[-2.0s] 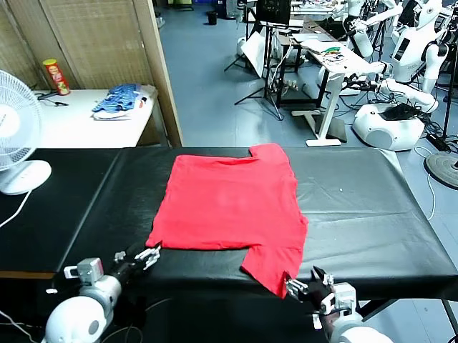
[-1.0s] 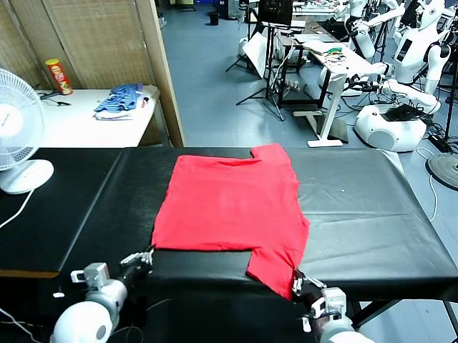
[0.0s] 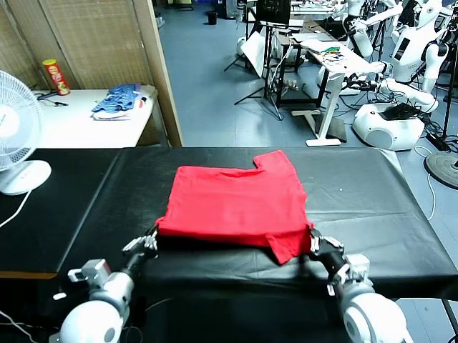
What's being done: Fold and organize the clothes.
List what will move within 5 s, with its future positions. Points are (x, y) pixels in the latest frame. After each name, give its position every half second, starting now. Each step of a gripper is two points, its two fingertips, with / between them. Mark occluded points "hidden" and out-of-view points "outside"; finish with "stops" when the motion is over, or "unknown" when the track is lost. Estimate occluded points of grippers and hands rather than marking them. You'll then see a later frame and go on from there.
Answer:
red T-shirt: (240, 204) (240, 203) (239, 202) (239, 203) (237, 214) (235, 224) stops
robot's left gripper: (159, 223)/(161, 222) (161, 214)/(164, 214) (150, 225)/(175, 222) (160, 233)/(171, 232) (153, 245)/(155, 245) (141, 265)/(152, 263) (130, 243)/(159, 239) (155, 195)/(179, 193) (168, 185)/(190, 184) (174, 188)/(185, 188) (178, 187)/(180, 187)
robot's right gripper: (307, 210)/(305, 210) (310, 210)/(295, 213) (319, 229)/(298, 234) (308, 236)/(306, 236) (314, 257)/(312, 257) (330, 261)/(304, 267) (340, 204)/(311, 208) (312, 174)/(288, 177) (301, 173)/(279, 175) (285, 178)/(280, 178) (284, 173)/(282, 173)

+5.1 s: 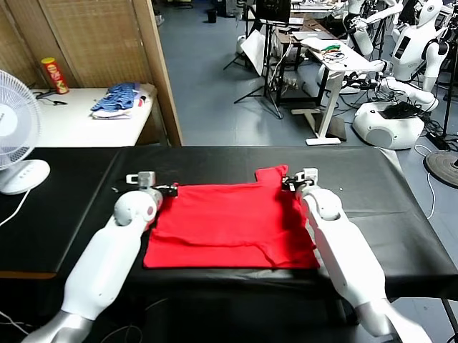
red T-shirt: (235, 224) (233, 230) (231, 236) (230, 239) (230, 239) (230, 239) (230, 238) (230, 237) (229, 235) (229, 235) (199, 234)
robot's left gripper: (176, 186)/(178, 186) (164, 192)/(166, 192) (159, 211)/(161, 211) (154, 226)/(167, 227) (154, 218)/(180, 218) (159, 222)/(179, 220) (161, 216)/(163, 216) (154, 213)/(168, 213) (144, 220)/(170, 218) (159, 236)/(170, 235) (140, 226)/(143, 226)
robot's right gripper: (284, 172)/(282, 173) (293, 186)/(291, 186) (295, 215)/(293, 216) (305, 219)/(289, 222) (317, 201)/(291, 204) (304, 208)/(289, 209) (299, 206)/(297, 206) (311, 207)/(290, 207) (318, 205)/(292, 206) (319, 201)/(292, 202) (324, 203)/(296, 203)

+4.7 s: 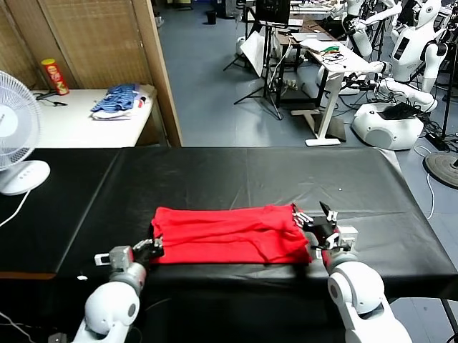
red T-shirt: (229, 235) (172, 233) (191, 234) (208, 234) (210, 236) (210, 236) (210, 236) (210, 236) (210, 236) (172, 229) (120, 222)
robot's left gripper: (162, 233)/(165, 232) (106, 216)/(110, 217) (176, 226)/(179, 227) (222, 220)/(225, 220) (226, 226)/(247, 226) (178, 221)/(205, 220) (165, 225)/(190, 222) (165, 232)/(186, 224) (176, 232)/(179, 230) (146, 220)/(148, 220) (81, 200)/(85, 201)
robot's right gripper: (320, 201)/(293, 202) (326, 204)/(298, 204) (337, 211)/(308, 210) (336, 213)/(307, 212) (317, 207)/(290, 208) (254, 205)/(230, 216) (261, 204)/(237, 216) (273, 195)/(246, 200) (280, 193)/(252, 198) (308, 205)/(278, 210) (310, 208)/(280, 212)

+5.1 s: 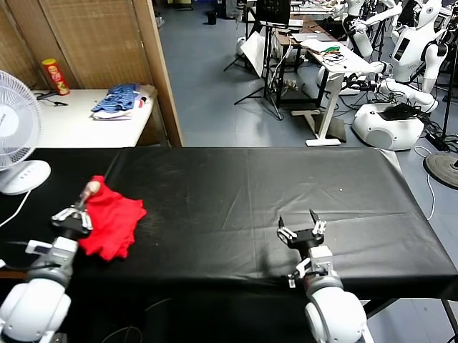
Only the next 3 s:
red T-shirt: (109, 220) (153, 229) (185, 232) (191, 235) (201, 234) (213, 230) (226, 226)
robot's left gripper: (83, 199)/(86, 200) (173, 223)/(176, 224) (213, 218)/(220, 219) (187, 209)/(215, 214) (168, 217)/(197, 219) (152, 224)/(182, 227) (147, 253)/(178, 256)
robot's right gripper: (309, 209)/(279, 214) (315, 211)/(285, 215) (297, 215)/(269, 221) (254, 229)/(229, 232) (237, 222)/(233, 223) (277, 202)/(260, 210) (317, 236)/(286, 243)

